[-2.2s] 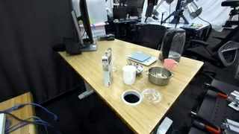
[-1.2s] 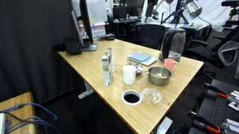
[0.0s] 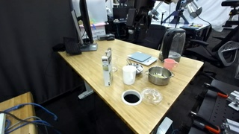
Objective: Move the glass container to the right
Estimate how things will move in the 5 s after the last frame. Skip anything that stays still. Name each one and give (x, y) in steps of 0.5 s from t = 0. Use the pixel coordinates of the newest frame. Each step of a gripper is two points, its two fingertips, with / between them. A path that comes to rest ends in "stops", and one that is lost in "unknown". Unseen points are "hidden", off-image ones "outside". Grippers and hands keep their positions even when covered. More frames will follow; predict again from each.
gripper: (141, 39)/(132, 40) (141, 39)/(132, 40) (141, 39)/(131, 39) (134, 42)/(124, 44) (129, 45)/(118, 46) (129, 45)/(118, 47) (129, 45)/(117, 47) (124, 46)/(111, 49) (124, 52)/(112, 55) (124, 55)/(112, 59) (121, 58)/(114, 61)

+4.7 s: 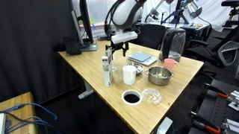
clear glass container: (112, 63) (112, 63) (113, 62) (114, 61) (116, 58) (119, 55) (122, 54) (124, 56) (126, 58) (128, 58) (130, 57)
gripper: (123, 56)/(112, 59) (120, 58)/(115, 60) (117, 58)/(117, 58) (118, 58)/(117, 58) (121, 55)/(121, 56) (124, 51)/(123, 51) (128, 52)/(128, 52) (130, 54)/(129, 54) (132, 56)/(131, 56) (134, 55)/(134, 55) (135, 56)/(134, 56)

